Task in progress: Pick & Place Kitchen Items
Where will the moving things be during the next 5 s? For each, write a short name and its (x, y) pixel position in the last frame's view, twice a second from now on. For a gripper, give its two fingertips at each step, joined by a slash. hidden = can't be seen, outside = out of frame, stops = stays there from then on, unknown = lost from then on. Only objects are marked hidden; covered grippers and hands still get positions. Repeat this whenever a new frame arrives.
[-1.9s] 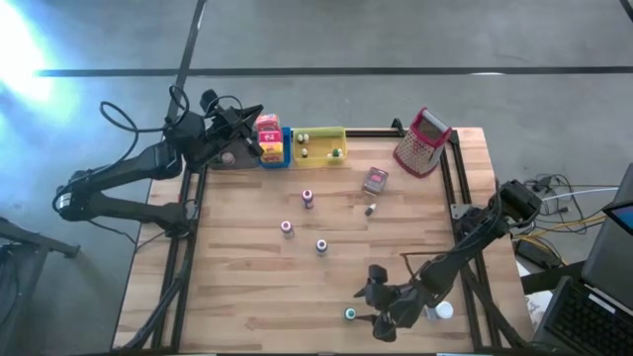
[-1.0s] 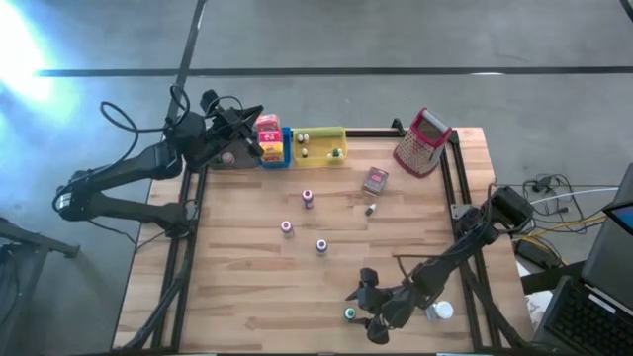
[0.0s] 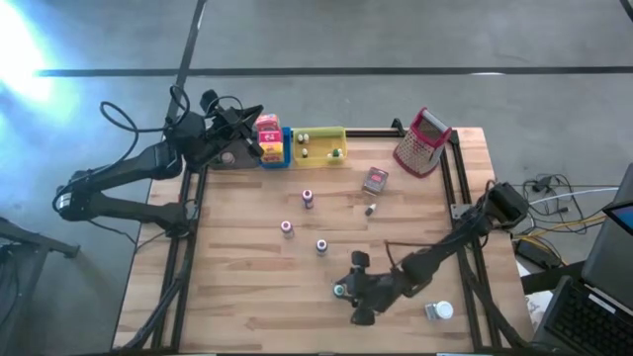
small bottle with green-dot cap: (339, 291) (314, 275) (289, 259) stops
robot's right gripper: (337, 297)/(337, 286) (310, 273)/(310, 263) (287, 264)/(286, 254) (283, 267)/(283, 258) (285, 269)/(284, 255) (288, 268)/(286, 249) (308, 247)/(310, 232) (327, 230)/(331, 220) (332, 230)/(334, 223) (329, 226)/(330, 224) (328, 229)/(329, 225)

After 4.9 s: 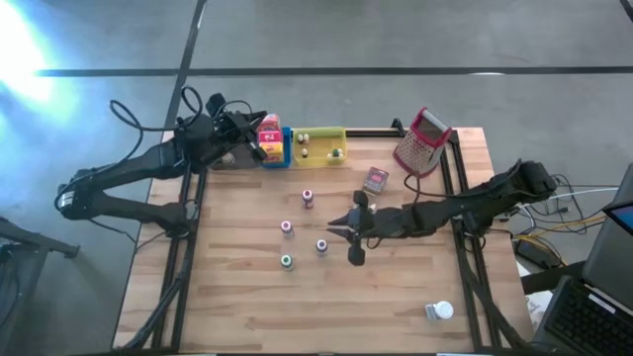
robot's right gripper: (328, 229)/(329, 225) (329, 223)/(330, 218) (347, 213)/(347, 212) (370, 186)/(372, 184) (365, 179)/(375, 178) (352, 168)/(371, 171) (348, 179)/(367, 173) (368, 227)/(376, 207) (400, 264)/(409, 240) (422, 305)/(422, 275) (445, 323)/(444, 292)

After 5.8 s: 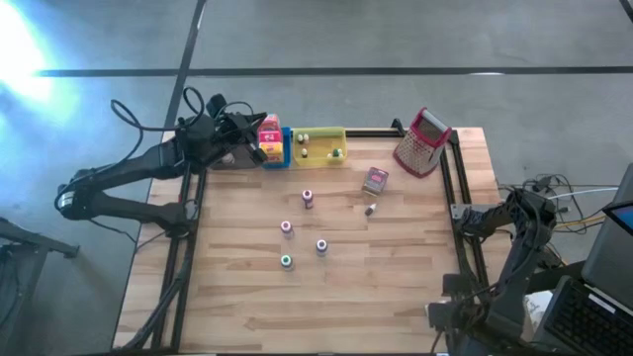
white-capped jar: (439, 311) hidden hidden hidden (423, 304) (419, 294) (402, 272) (379, 245) (356, 219) hidden (330, 198)
robot's right gripper: (446, 328)/(445, 297) (443, 324)/(441, 295) (443, 321)/(440, 294) (441, 319)/(439, 305) (435, 316)/(432, 301) (421, 305)/(418, 291) (406, 282)/(401, 270) (381, 255)/(376, 244) (357, 224)/(355, 212) (345, 213)/(345, 200) (332, 202)/(335, 191)

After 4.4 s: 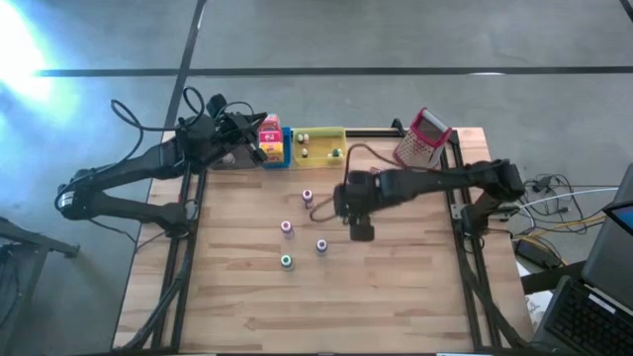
robot's right gripper: (349, 217)/(349, 204) (333, 203)/(335, 191) (329, 206)/(332, 195) (329, 213)/(331, 201) (327, 214)/(329, 199) (342, 207)/(347, 190) (369, 209)/(380, 202) (365, 205)/(375, 206) (352, 208)/(359, 208) (363, 209)/(369, 212) (368, 205)/(376, 213)

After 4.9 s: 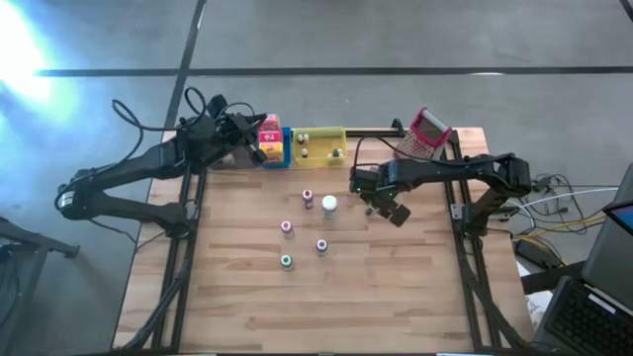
robot's right gripper: (368, 205)/(376, 212) (370, 199)/(379, 210) (368, 197)/(379, 210) (368, 203)/(377, 213) (367, 203)/(375, 212) (369, 205)/(372, 210) (368, 205)/(372, 208) (367, 189)/(371, 191) (360, 193)/(363, 192) (356, 203)/(359, 202) (355, 209)/(358, 207)

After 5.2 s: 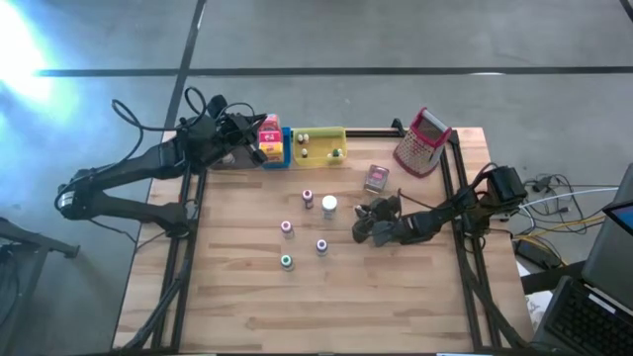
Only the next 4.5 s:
robot's right gripper: (354, 209)/(358, 206) (352, 210)/(361, 204) (353, 205)/(366, 195) (363, 221)/(374, 206) (361, 221)/(368, 208) (360, 219)/(366, 205) (357, 217)/(365, 203) stops

